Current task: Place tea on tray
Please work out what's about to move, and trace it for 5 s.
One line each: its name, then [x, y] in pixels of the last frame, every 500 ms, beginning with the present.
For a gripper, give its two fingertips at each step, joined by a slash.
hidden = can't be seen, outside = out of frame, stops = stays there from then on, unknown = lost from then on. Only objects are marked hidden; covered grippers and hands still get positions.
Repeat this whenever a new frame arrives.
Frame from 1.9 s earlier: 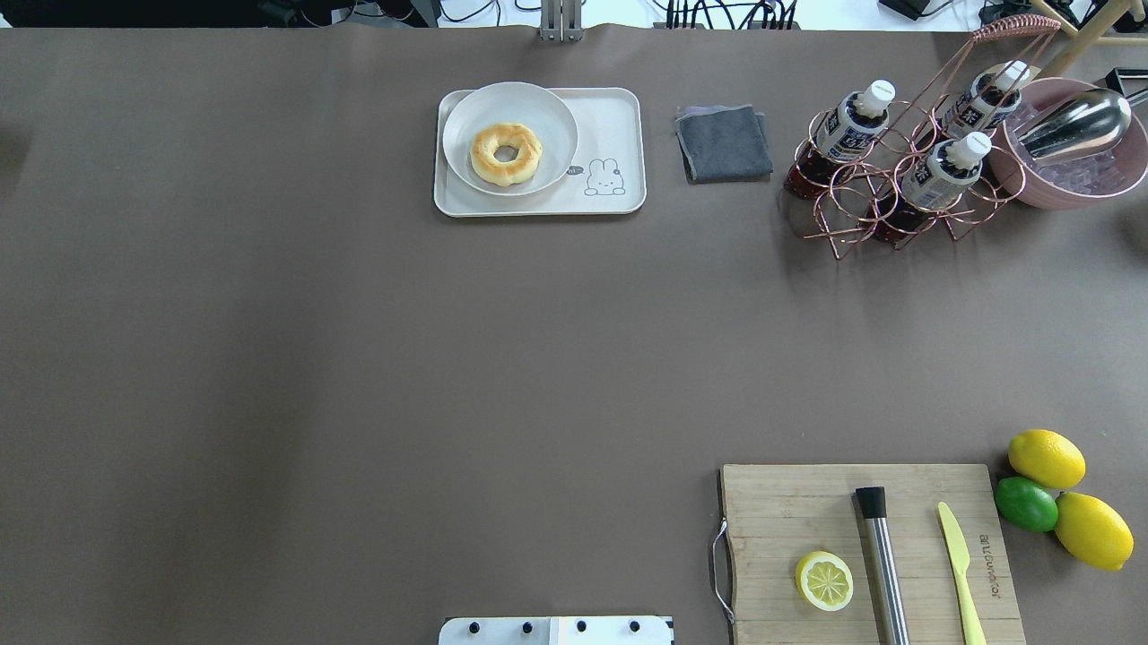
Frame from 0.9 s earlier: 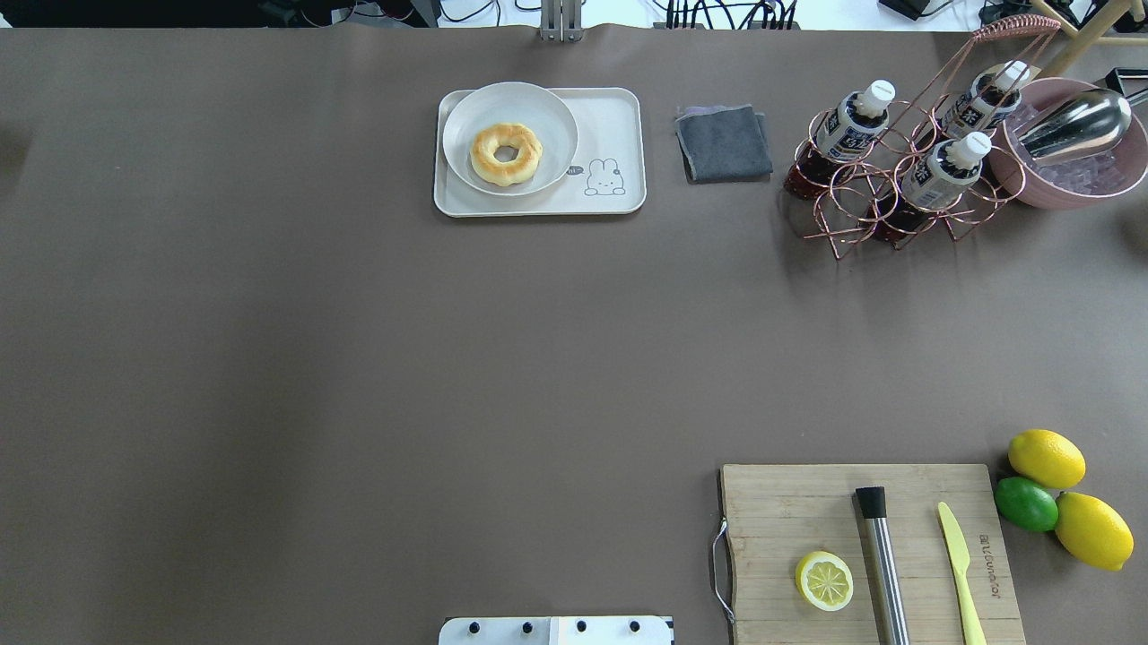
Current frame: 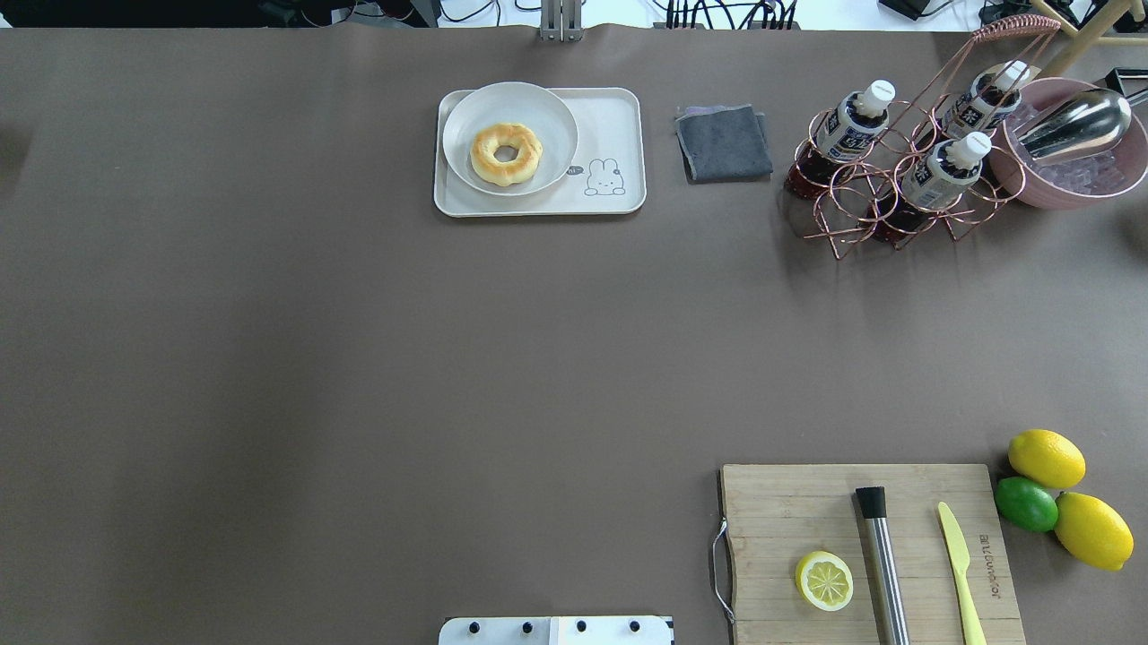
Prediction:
robot's right gripper: outside outside outside outside [1107, 166]/outside [998, 142]/[1076, 145] [955, 130]/[1024, 132] [951, 132]/[1008, 133] [953, 137]/[993, 138] [950, 143]/[982, 144] [955, 138]/[980, 139]

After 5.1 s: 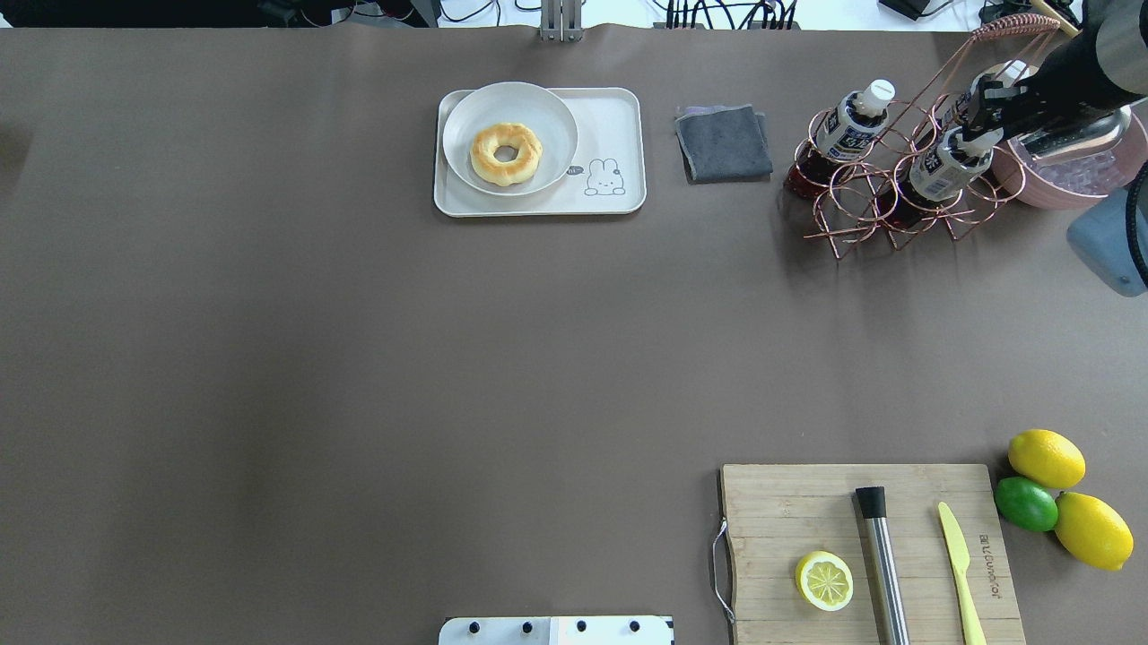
tea bottle with white cap: [942, 176] [962, 139] [884, 156] [794, 182] [614, 280] [527, 332] stops
robot's left gripper: outside outside outside outside outside outside outside outside outside [105, 111]/[165, 129] [323, 188]/[394, 197]
robot's right gripper: [961, 133]/[987, 134] [992, 90]/[1021, 91] [1001, 45]/[1034, 49] [848, 97]/[884, 105] [625, 210]/[657, 222] [519, 287]/[547, 299] [511, 298]/[539, 309] [514, 295]/[543, 306] [497, 266]/[571, 294] [651, 216]/[733, 242] [841, 211]/[922, 221]

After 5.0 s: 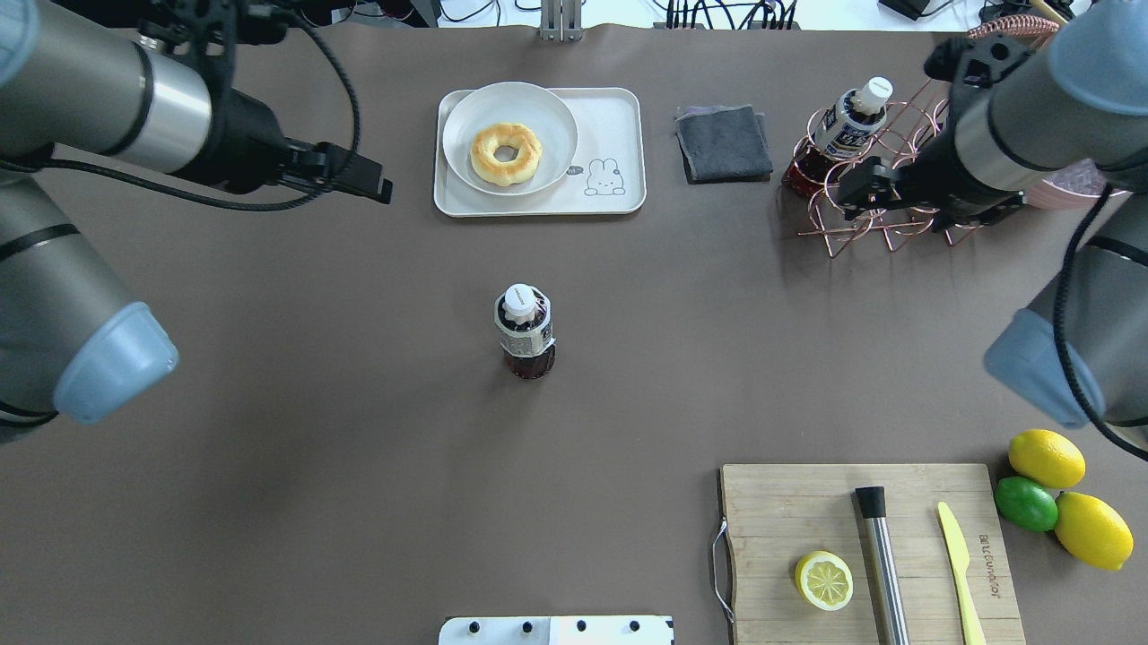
tea bottle with white cap: [526, 331] [526, 331] [526, 331] [526, 331] [526, 331] [526, 331] [526, 331] [526, 331] [526, 331] [560, 275] [598, 215]
robot's left gripper: [316, 184]/[385, 193] [425, 259]/[509, 269] [474, 307]/[559, 316] [482, 309]/[563, 317] [486, 299]/[560, 306] [496, 285]/[563, 290] [491, 279]/[553, 284] [490, 284]/[548, 288] [502, 285]/[534, 287] [503, 259]/[532, 260] [544, 171]/[573, 173]
robot's right gripper: [831, 211]/[913, 222] [995, 241]/[1071, 241] [1108, 262]/outside [1123, 259]/outside stops

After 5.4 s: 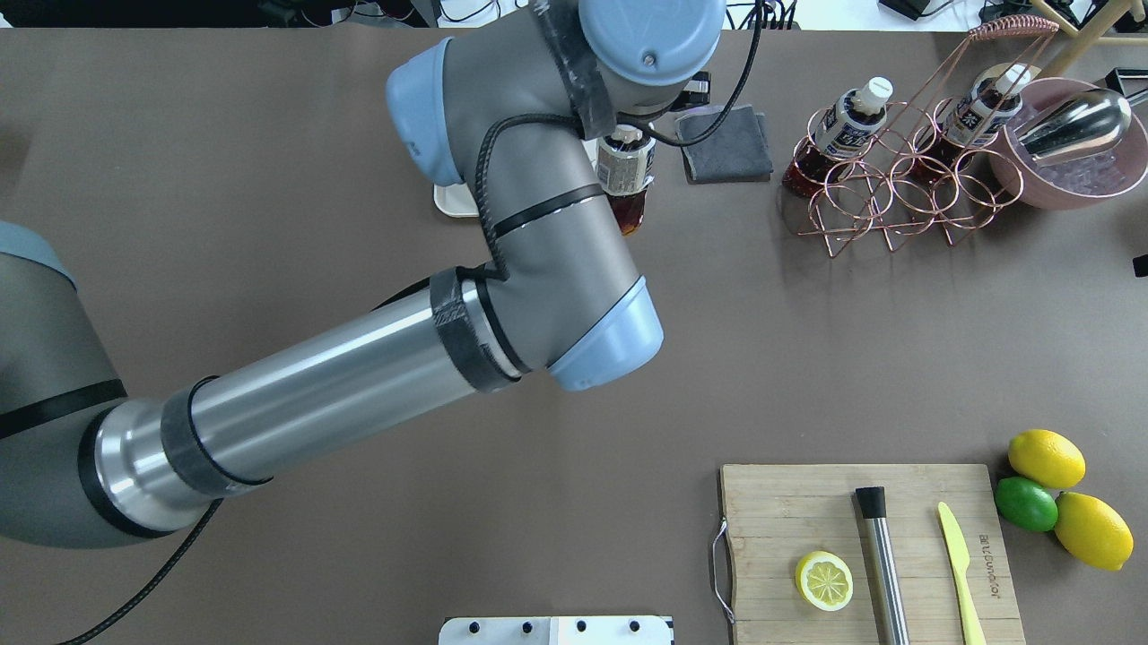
tea bottle with white cap: [626, 170] [637, 117] [629, 101] [617, 108] [611, 112] stops
robot's left gripper: [610, 108]/[639, 109] [628, 34]/[656, 37] [625, 39]/[650, 42] [614, 44]/[639, 48] [610, 58]/[634, 62] [589, 39]/[640, 50] outside/[564, 1] [235, 19]/[306, 38] outside outside outside
robot's right gripper: [1136, 262]/outside outside outside outside outside outside outside outside outside outside outside

